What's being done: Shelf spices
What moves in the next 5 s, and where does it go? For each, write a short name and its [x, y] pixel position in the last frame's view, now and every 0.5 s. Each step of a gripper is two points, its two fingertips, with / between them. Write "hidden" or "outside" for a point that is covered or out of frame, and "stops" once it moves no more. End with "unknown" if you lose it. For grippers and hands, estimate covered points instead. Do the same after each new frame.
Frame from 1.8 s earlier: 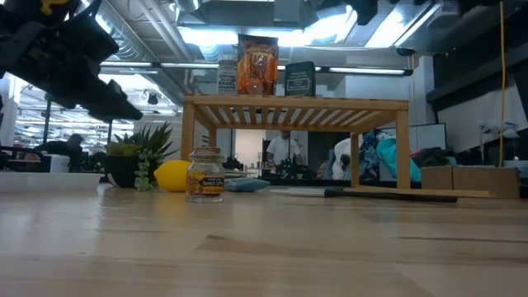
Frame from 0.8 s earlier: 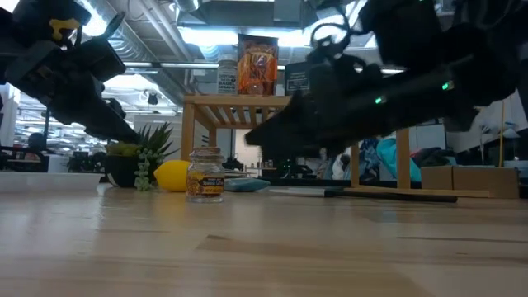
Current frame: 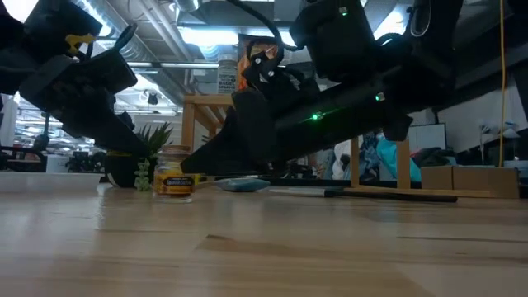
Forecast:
small glass spice jar: [174, 174] [174, 174] [176, 174] [186, 175] [197, 168] [206, 135] [214, 102] [302, 20] [384, 13] [412, 22] [412, 43]
robot's left gripper: [150, 153]/[144, 147] [158, 162]/[152, 157] [164, 158]/[157, 151] [174, 166]/[168, 161] [180, 176]/[173, 172] [177, 180]/[169, 178] [166, 197]/[161, 199] [168, 194]/[163, 197] [167, 193]/[160, 195] [176, 181]/[169, 182] [180, 174]/[173, 176]
robot's right gripper: [183, 167]/[207, 170] [165, 144]/[192, 152] [164, 145]/[191, 152] [167, 154]/[193, 159] [156, 194]/[184, 192] [164, 196]/[181, 194] [184, 130]/[199, 128] [280, 56]/[286, 49] [367, 44]/[373, 33] [401, 42]/[409, 36] [392, 60]/[398, 61]

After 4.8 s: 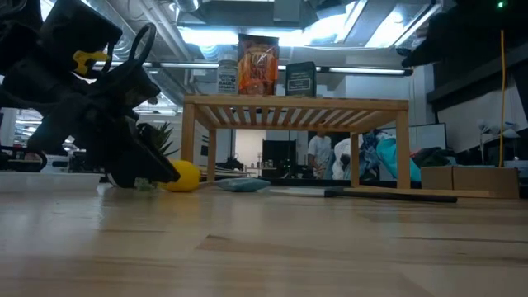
small glass spice jar: [426, 40] [391, 48] [362, 63] [347, 82] [341, 87] stops
robot's left gripper: [178, 177]/[171, 179] [182, 172]/[175, 173] [182, 171]/[175, 171] [179, 172]/[171, 172] [178, 172]/[171, 172] [179, 172]/[171, 172] [188, 134]/[180, 131] [147, 32]/[135, 22] [121, 41]/[105, 32] [96, 42]/[71, 32] [49, 40]/[7, 27]
robot's right gripper: [406, 62]/[415, 59] [360, 45]/[363, 48] [340, 69]/[340, 76] [328, 90]/[329, 95] [326, 91]/[331, 96] [327, 49]/[329, 58] [367, 21]/[359, 38] outside/[407, 23] [454, 27]/[423, 50] [463, 32]/[427, 56] [487, 22]/[440, 54]

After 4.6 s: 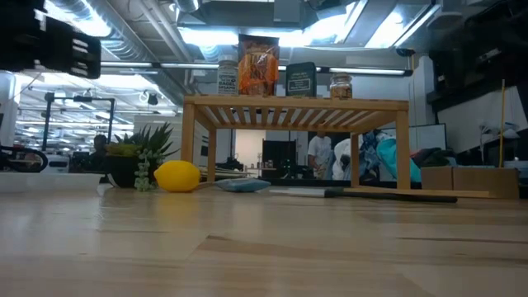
robot's left gripper: [70, 33]/[35, 22] [49, 39]/[7, 24] [78, 24]/[47, 11] [125, 53]/[114, 45] [127, 54]/[117, 48] [94, 42]/[70, 29] [87, 41]/[62, 26] [108, 43]/[91, 27] [139, 63]/[132, 55] [141, 75]/[134, 68] [141, 76]/[134, 67]
robot's right gripper: [474, 26]/[433, 53] [487, 23]/[441, 55] outside/[466, 16] [447, 46]/[418, 69] [433, 58]/[411, 75] [450, 49]/[420, 70] [459, 48]/[424, 66] [471, 39]/[430, 57] [479, 36]/[435, 55] [492, 31]/[442, 55] outside/[468, 53]

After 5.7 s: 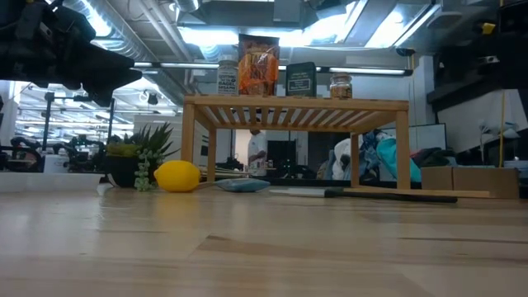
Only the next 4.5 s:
robot's right gripper: [489, 45]/[441, 54] [425, 66]/[409, 73] [419, 65]/[409, 72] [423, 69]/[410, 75] [423, 73]/[410, 77] stops

